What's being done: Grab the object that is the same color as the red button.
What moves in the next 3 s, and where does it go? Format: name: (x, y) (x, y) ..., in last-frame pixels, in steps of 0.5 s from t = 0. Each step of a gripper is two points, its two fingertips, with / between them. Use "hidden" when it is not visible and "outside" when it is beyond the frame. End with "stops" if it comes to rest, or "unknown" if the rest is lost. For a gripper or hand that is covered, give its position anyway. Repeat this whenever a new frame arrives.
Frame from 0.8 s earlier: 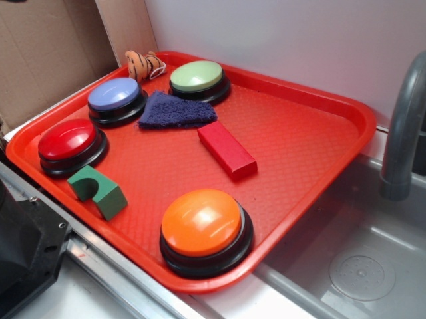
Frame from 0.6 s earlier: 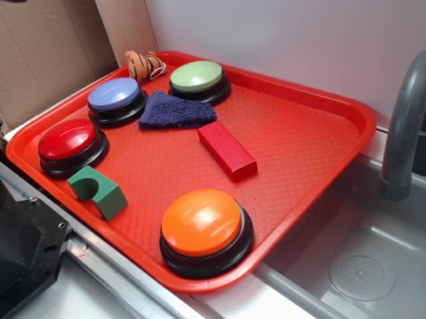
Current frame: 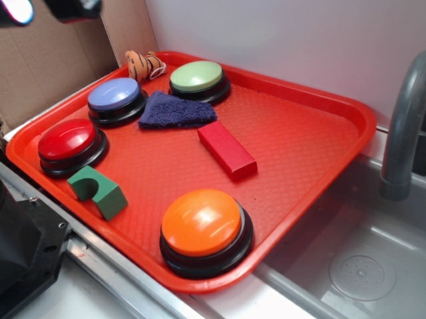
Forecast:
red rectangular block: (227, 151) (227, 151) (227, 151) (227, 151) (222, 150) (200, 131) (116, 41)
robot's right gripper: (39, 29)/(92, 21) (135, 91)/(194, 70) (188, 145)/(236, 124) (202, 153)/(248, 131) (209, 151)/(243, 136) (200, 136)/(237, 132) (138, 33)/(168, 35)

